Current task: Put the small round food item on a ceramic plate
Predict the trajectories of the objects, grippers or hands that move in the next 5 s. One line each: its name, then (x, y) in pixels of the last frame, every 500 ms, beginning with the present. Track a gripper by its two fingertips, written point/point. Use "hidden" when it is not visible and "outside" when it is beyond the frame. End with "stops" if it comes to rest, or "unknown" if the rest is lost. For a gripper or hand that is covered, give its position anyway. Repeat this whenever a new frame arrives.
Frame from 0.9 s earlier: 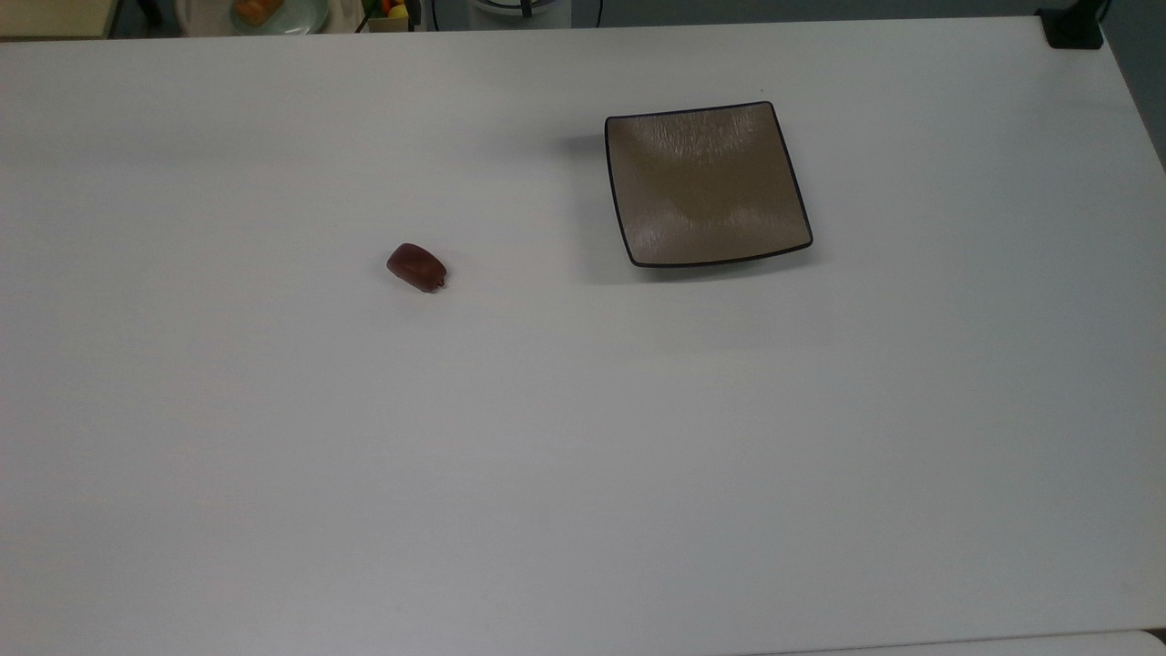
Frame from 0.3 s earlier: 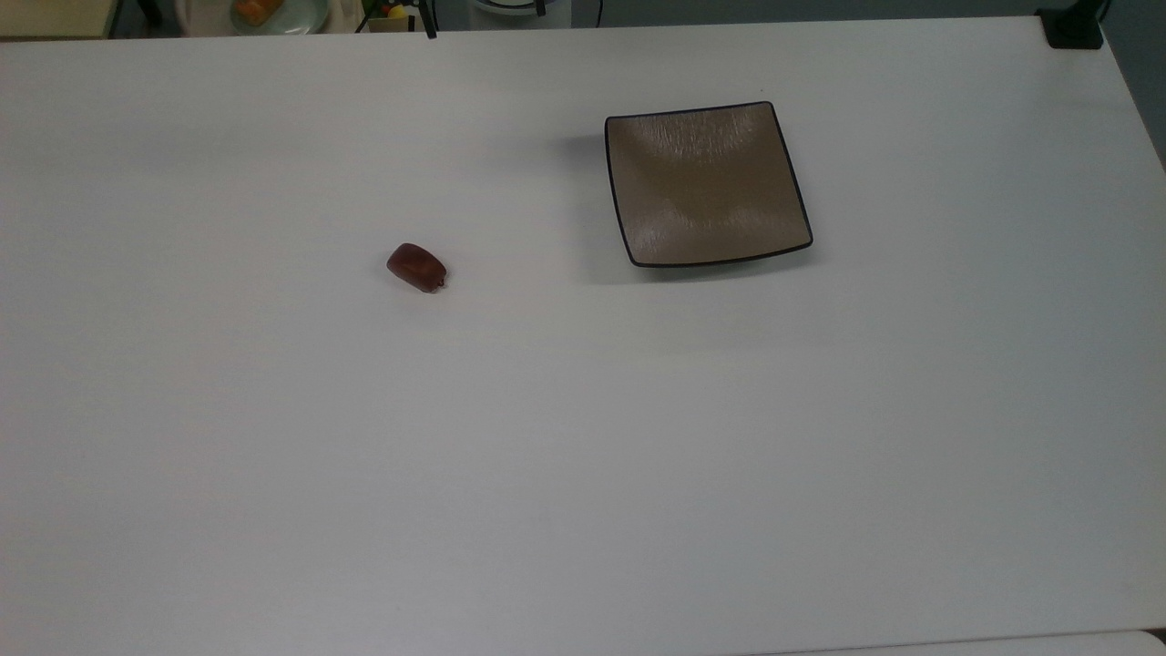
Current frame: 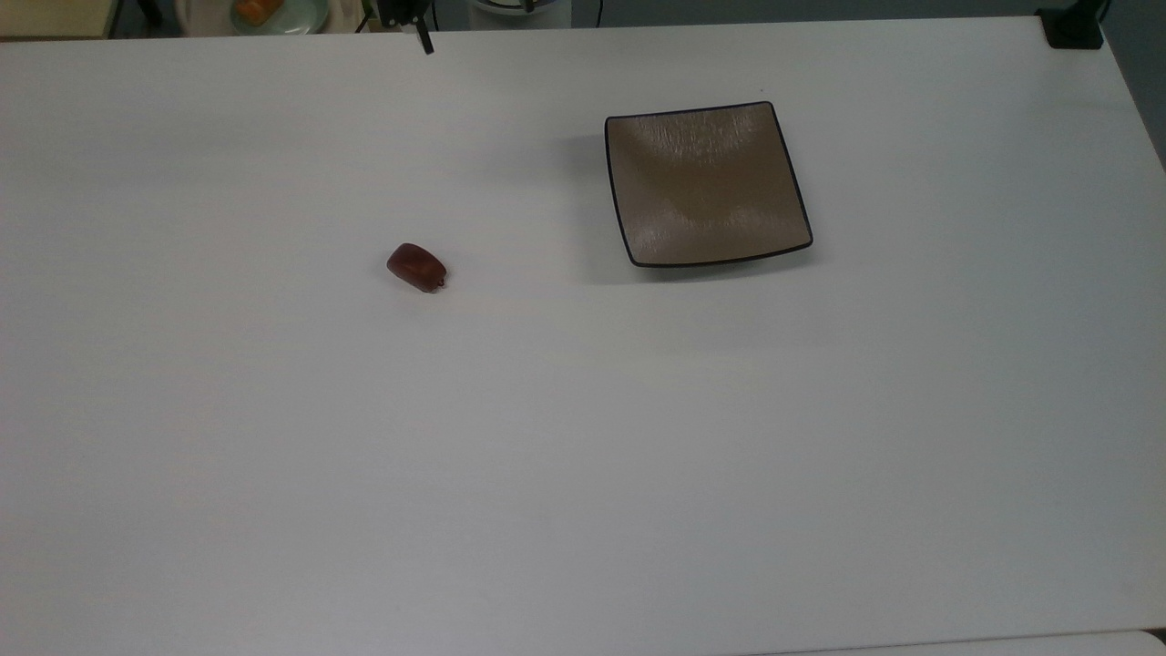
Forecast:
small reddish-brown food item: (417, 268) (417, 268) (417, 268) (417, 268) (417, 268) (417, 268) (420, 266) (419, 254) (416, 165) (448, 53) (539, 14)
gripper: (427, 49)/(516, 11) (373, 111)/(451, 60) (368, 186)/(442, 136) (376, 237)/(445, 190) (379, 266)/(442, 221) (392, 288)/(450, 245) (406, 283)/(435, 259) (414, 271)/(426, 261) (404, 184)/(419, 174) (434, 56)/(451, 44) (525, 21)/(545, 12)

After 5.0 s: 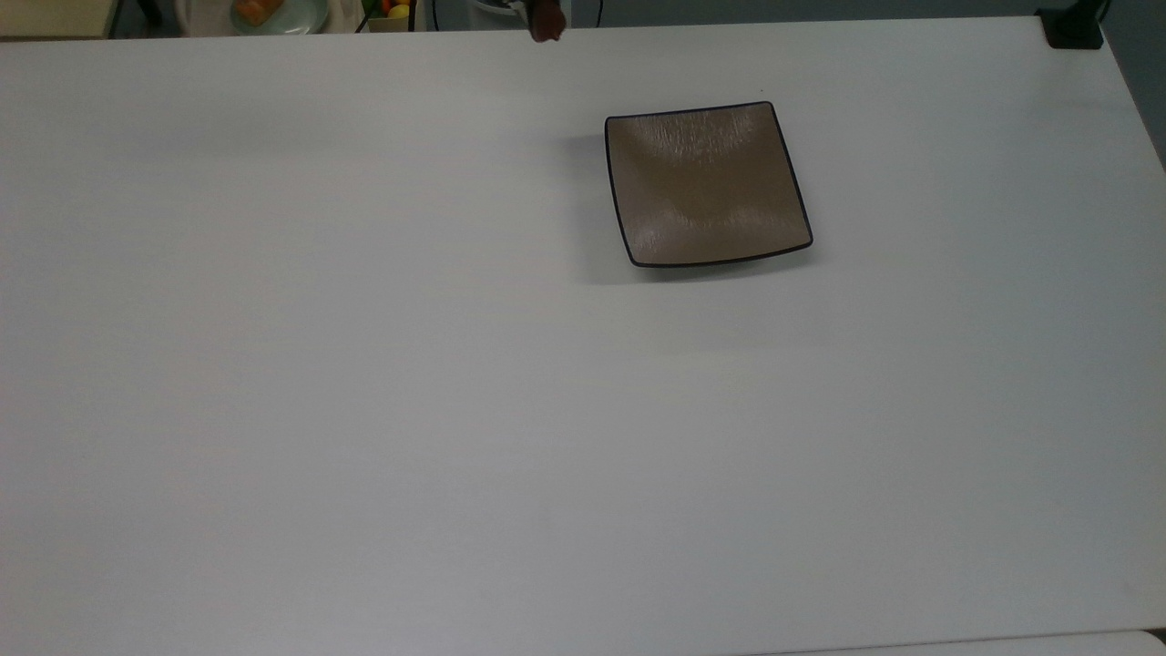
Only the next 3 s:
small reddish-brown food item: (543, 13) (626, 75) (674, 135) (692, 183) (696, 200) stops
gripper: (529, 21)/(549, 13) (617, 79)/(636, 75) (672, 145)/(692, 142) (688, 194)/(708, 190) (679, 208)/(717, 200) (668, 205)/(743, 190) (618, 108)/(707, 97)

